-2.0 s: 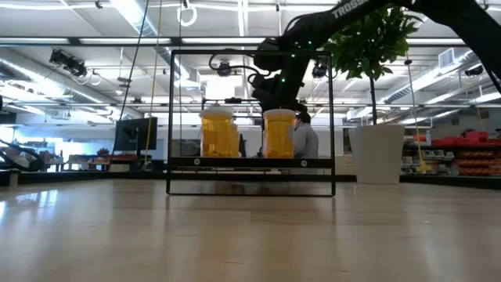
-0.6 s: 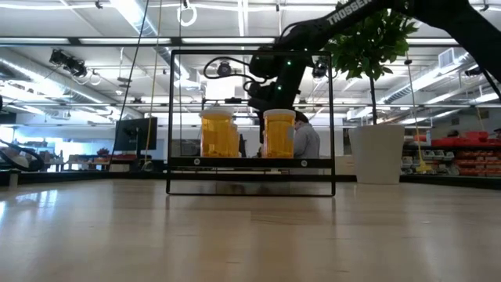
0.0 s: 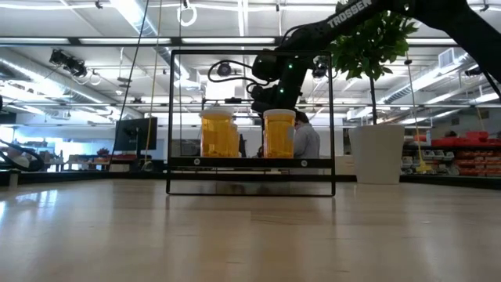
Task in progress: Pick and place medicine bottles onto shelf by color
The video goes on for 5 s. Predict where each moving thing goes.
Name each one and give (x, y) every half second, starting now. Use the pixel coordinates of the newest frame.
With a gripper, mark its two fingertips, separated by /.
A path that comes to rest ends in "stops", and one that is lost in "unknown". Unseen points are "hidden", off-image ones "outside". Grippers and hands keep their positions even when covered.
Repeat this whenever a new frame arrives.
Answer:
robot's left gripper: outside outside outside outside outside outside outside outside (216, 54)/(221, 46) (240, 41)/(245, 29) (243, 51)/(247, 37)
robot's right gripper: (266, 144)/(275, 144) (264, 144)/(274, 144) (264, 144)/(274, 144) (264, 144)/(275, 145) (263, 144)/(276, 145) (264, 142)/(277, 143) (264, 133)/(277, 134) (261, 117)/(274, 120) (260, 86)/(273, 93) (263, 75)/(277, 85) (260, 44)/(274, 55)

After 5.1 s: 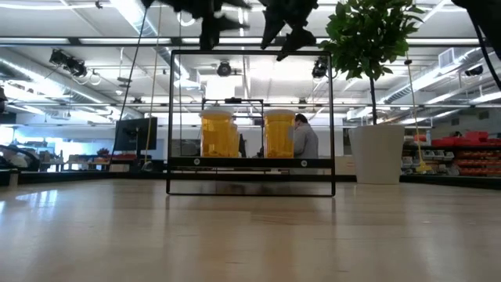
robot's left gripper: (247, 35)/(250, 18) outside outside outside outside (150, 28)/(150, 28) (132, 44)/(132, 44) (126, 55)/(126, 55) (124, 65)/(124, 65) (124, 63)/(124, 63) (119, 77)/(119, 77)
robot's right gripper: (261, 47)/(276, 59) (278, 24)/(290, 39) (285, 21)/(293, 30) outside outside (337, 9)/(338, 9) (352, 16)/(352, 16) (358, 35)/(358, 35) (360, 53)/(360, 53) (357, 61)/(357, 62) (357, 65)/(357, 65)

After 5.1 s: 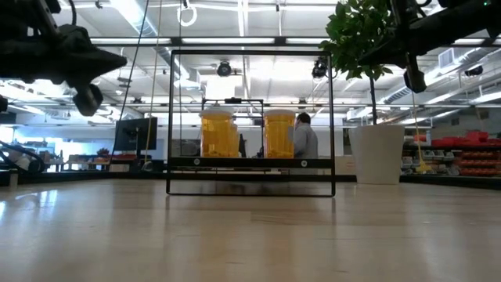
robot's right gripper: (357, 65)/(357, 65) (357, 58)/(357, 58) (358, 51)/(358, 51) (359, 68)/(359, 68) (374, 53)/(374, 53) (389, 67)/(389, 68) (385, 77)/(385, 77) (383, 88)/(383, 88) (391, 110)/(391, 110) stops

